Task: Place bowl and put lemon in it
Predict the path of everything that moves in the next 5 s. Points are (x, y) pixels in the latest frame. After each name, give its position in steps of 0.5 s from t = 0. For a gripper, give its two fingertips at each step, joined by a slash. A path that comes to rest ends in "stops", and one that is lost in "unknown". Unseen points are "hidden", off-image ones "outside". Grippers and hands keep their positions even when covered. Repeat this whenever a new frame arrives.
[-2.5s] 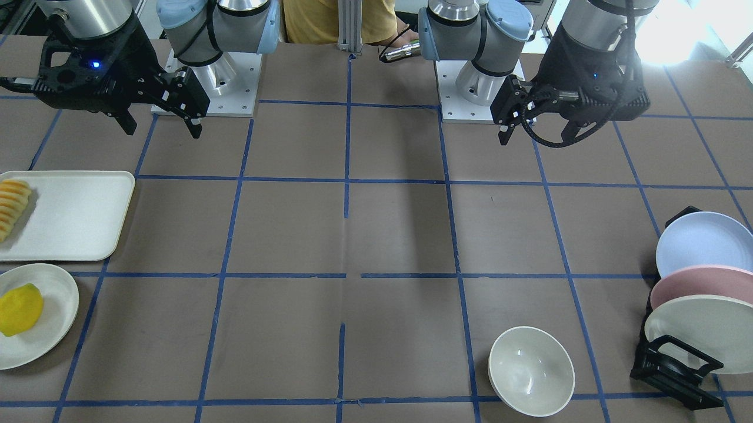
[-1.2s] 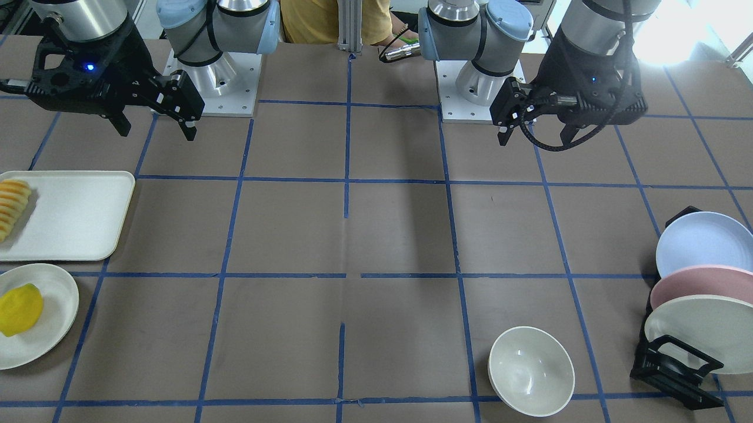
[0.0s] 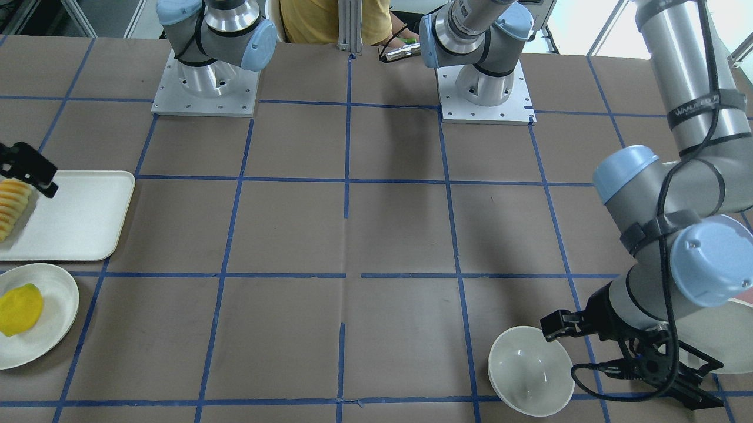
white bowl: (531, 371) (531, 371) (531, 371) (532, 369) (506, 355) (441, 323) (395, 299) (371, 283) (347, 267) stops
yellow lemon: (19, 309) (19, 309) (19, 309) (19, 309) (15, 298) (6, 270) (14, 256) (40, 257) (66, 257) (117, 263) (169, 268)
robot's left gripper: (597, 335)/(548, 335) (596, 363)/(551, 364) (574, 371)/(538, 373) (557, 370)/(553, 370) (555, 360)/(555, 360) (496, 334)/(496, 334) (414, 301)/(414, 301) (382, 288)/(382, 288) (379, 270)/(379, 270) (420, 271)/(383, 268) (512, 221)/(457, 217)
robot's right gripper: (52, 194)/outside (22, 281)/outside (25, 310)/outside (36, 311)/outside (35, 311)/outside (23, 294)/outside (21, 247)/outside (54, 246)/(20, 241) (88, 253)/(54, 250) (142, 257)/(109, 253) (191, 262)/(158, 256)

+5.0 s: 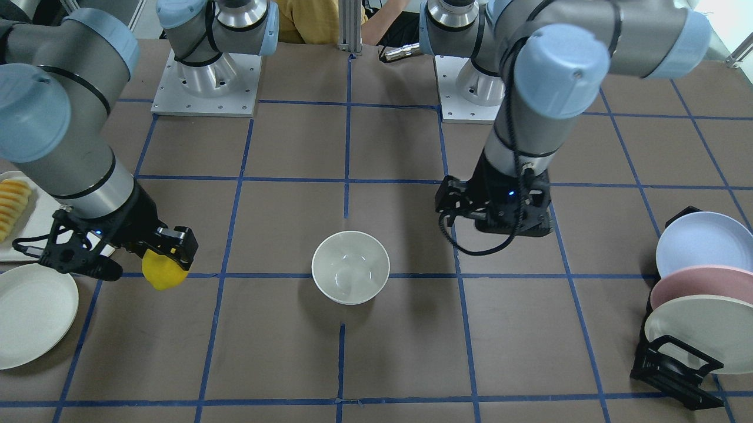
yellow lemon: (165, 268) (232, 272) (299, 275) (337, 276) (346, 274) stops
robot's left gripper: (505, 225)/(451, 221) (559, 167)/(501, 162) (556, 153)/(499, 148) (553, 143)/(497, 139) stops
robot's right gripper: (187, 262)/(153, 255) (256, 271)/(224, 265) (324, 275)/(292, 271) (362, 272)/(331, 269) (366, 274)/(337, 271) (361, 272)/(334, 268) (366, 267)/(322, 262) (314, 231)/(262, 227) (226, 169)/(167, 163) (188, 148)/(128, 143) (199, 139)/(140, 136)

